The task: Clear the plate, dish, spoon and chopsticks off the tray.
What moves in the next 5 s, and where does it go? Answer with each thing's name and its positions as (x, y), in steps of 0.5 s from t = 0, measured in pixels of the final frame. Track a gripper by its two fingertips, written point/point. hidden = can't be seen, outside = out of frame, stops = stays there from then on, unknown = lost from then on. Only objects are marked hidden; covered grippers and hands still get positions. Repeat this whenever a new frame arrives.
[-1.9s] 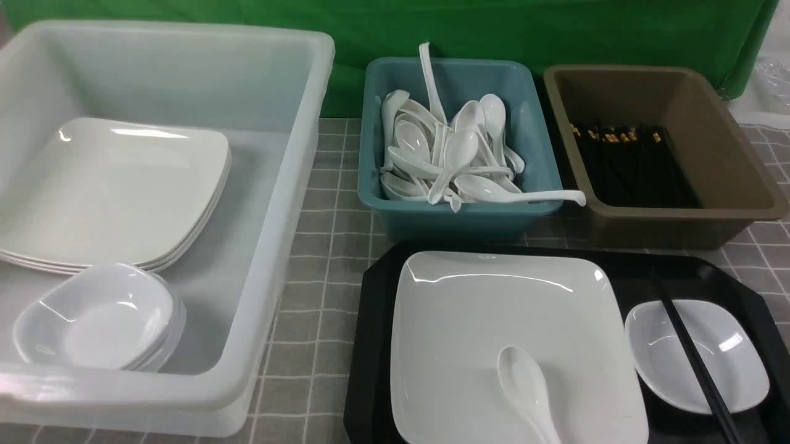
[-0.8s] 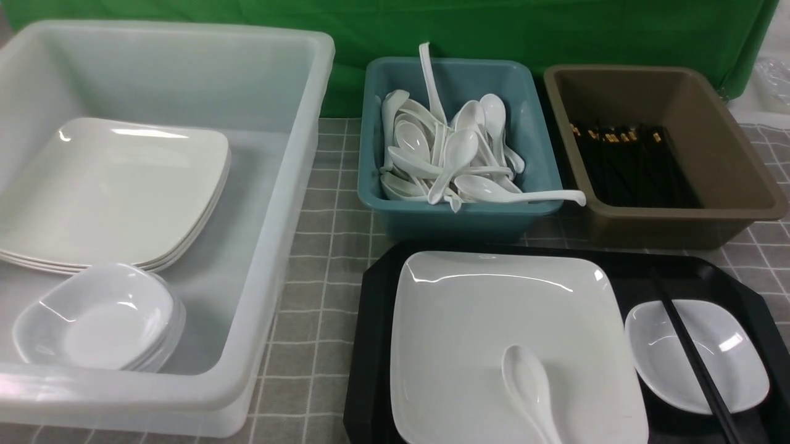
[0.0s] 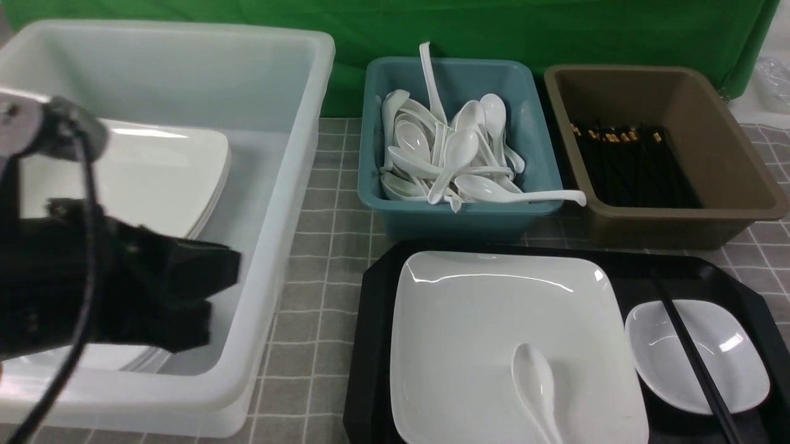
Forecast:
black chopsticks: (699, 363) (699, 363) (699, 363) (701, 363) (711, 364) (713, 352) (671, 130) (635, 152) (631, 162) stops
robot's left gripper: (218, 263)/(221, 263) (290, 289)/(292, 291) (305, 258)/(307, 259) (289, 248)/(292, 250) (289, 248)/(292, 250) (285, 230)/(288, 232) (278, 172)/(280, 173) (268, 140)/(270, 142) (267, 149)/(269, 151) (270, 159)/(272, 161) (270, 159)/(272, 161)
robot's right gripper: outside outside (755, 330)/(785, 325) (671, 310)/(707, 304) (664, 329)/(681, 326) (690, 324)/(701, 320) (655, 52)/(666, 53) (633, 38)/(665, 43) (649, 178)/(675, 167) (636, 385)/(665, 350) (641, 370)/(657, 344)

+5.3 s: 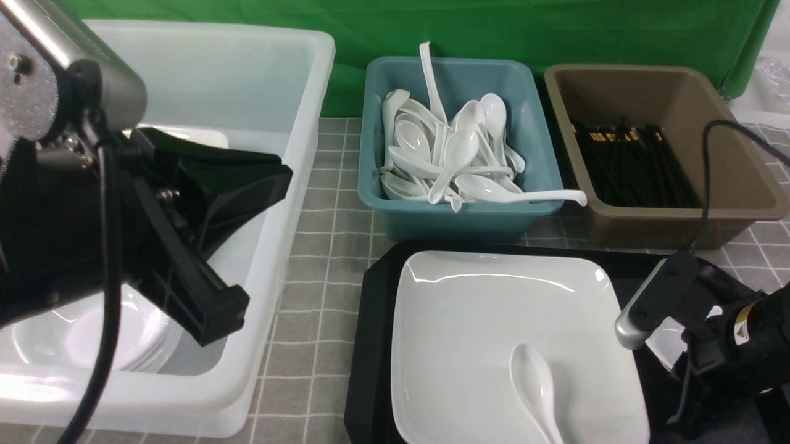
small white dish: (704, 350) (522, 269) (49, 200) (83, 313) (93, 313) stops
white soup spoon: (536, 395) (536, 395) (536, 395) hidden hidden hidden (536, 394) (538, 392) (542, 338) (543, 129) (496, 133)
robot's left gripper: (273, 171)/(275, 173) (139, 141)/(142, 143) outside outside outside outside (188, 243)/(190, 245) (215, 251)/(217, 254) (214, 252)/(216, 254) (218, 203)/(220, 206) (279, 264)/(281, 267)
robot's right gripper: (649, 349)/(660, 335) (525, 143)/(531, 137) (22, 191)/(25, 182) (25, 286)/(28, 278) (30, 306)/(55, 242) (263, 150)/(277, 133) (513, 385)/(554, 373) (496, 392)/(534, 385) (512, 395)/(532, 388) (521, 62)/(541, 64) (525, 86)/(554, 83)

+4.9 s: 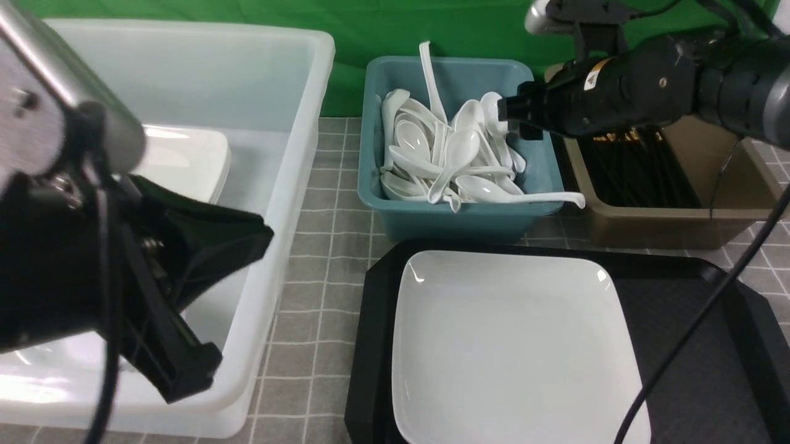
white square plate: (517, 352) (517, 352) (517, 352) (517, 352) (518, 348) (531, 348) (412, 229) (174, 81) (102, 168) (105, 183) (110, 189)
robot's left gripper: (261, 242)/(263, 245) (394, 421)/(394, 424) (420, 424)/outside (426, 413)/outside (427, 412)/(414, 436) (473, 427)/(471, 431) (413, 300)/(413, 306) (104, 136)/(106, 140) (128, 191)/(129, 194) (135, 218)/(136, 222) (124, 197)/(152, 248)
robot's right gripper: (507, 83)/(543, 82) (699, 181)/(702, 179) outside outside outside outside outside outside outside outside outside

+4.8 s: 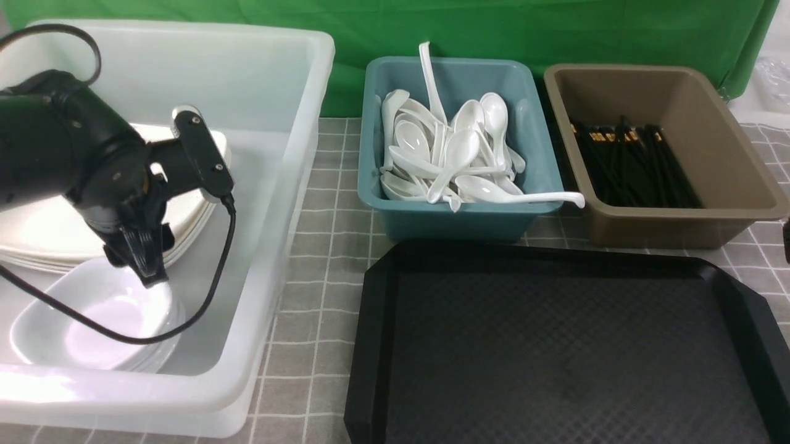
robot's left gripper: (130, 210)/(146, 244) (155, 123)/(193, 149) (70, 107)/(71, 107) (92, 216)/(93, 217) (112, 256)/(113, 257) (112, 256)/(114, 257) (113, 256)/(114, 257) (104, 247)/(105, 248) outside outside outside

